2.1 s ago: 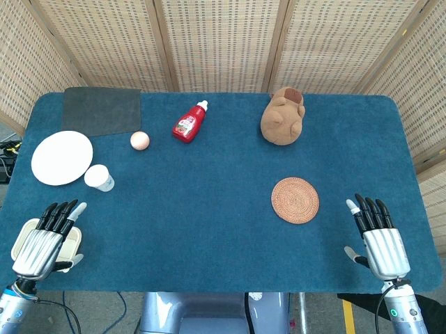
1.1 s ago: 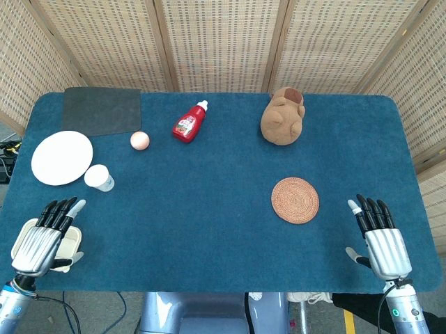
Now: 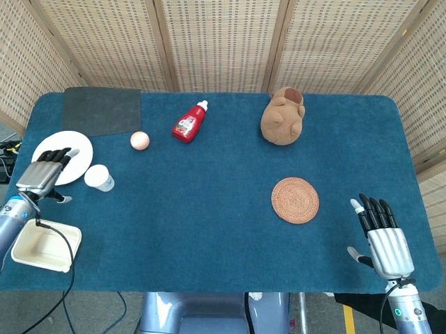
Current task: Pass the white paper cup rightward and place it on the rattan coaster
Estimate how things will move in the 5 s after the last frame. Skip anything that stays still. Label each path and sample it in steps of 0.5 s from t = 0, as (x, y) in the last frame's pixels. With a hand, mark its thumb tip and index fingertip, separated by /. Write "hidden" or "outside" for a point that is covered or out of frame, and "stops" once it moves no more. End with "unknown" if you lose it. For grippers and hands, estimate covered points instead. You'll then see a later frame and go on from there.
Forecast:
white paper cup: (99, 178) (99, 178) (99, 178) (98, 181) (110, 178) (143, 175) (187, 178) (215, 183) (231, 186) stops
left robot hand: (71, 198)/(78, 150) (93, 193)/(102, 148) (97, 193)/(105, 162) (95, 190)/(101, 163) (107, 187)/(113, 160) (139, 184)/(148, 157) (182, 187)/(194, 160) (206, 195)/(224, 165) (220, 199)/(238, 164) (220, 192)/(217, 152) (153, 199)/(153, 147)
right robot hand: (348, 248)/(352, 200) (350, 246)/(354, 199) (351, 246)/(356, 198) (352, 246)/(357, 198) (353, 246)/(359, 198) (356, 245)/(364, 197) (364, 242)/(376, 193) (369, 240)/(382, 192) (371, 240)/(385, 191) (370, 240)/(383, 192) (364, 241)/(375, 193)

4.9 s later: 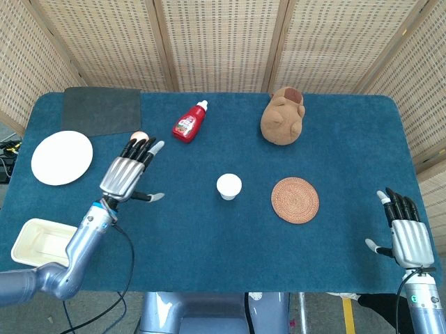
white paper cup: (229, 186) (229, 186) (229, 186) (229, 186) (229, 186) (229, 186) (229, 186) (231, 191) (238, 187) (283, 191) (297, 195)
left robot hand: (164, 195)/(163, 143) (113, 215)/(115, 163) (85, 232)/(84, 182) (74, 228)/(67, 175) (75, 227)/(68, 175) (74, 226)/(67, 175) (75, 227)/(69, 175) (76, 227)/(70, 175) (77, 228)/(70, 175) stops
right robot hand: (367, 240)/(378, 192) (355, 241)/(362, 193) (336, 235)/(337, 186) (273, 212)/(259, 166) (239, 207)/(221, 162) (234, 205)/(217, 165) (233, 204)/(220, 170) (233, 205)/(223, 177) (240, 200)/(230, 173) (286, 204)/(278, 175) (301, 209)/(293, 179)

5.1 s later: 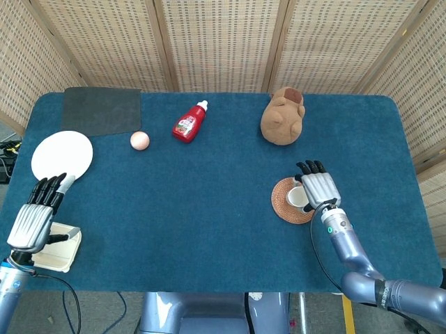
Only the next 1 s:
right robot hand: (302, 209)/(294, 180) (299, 208)/(291, 174) (313, 209)/(307, 167)

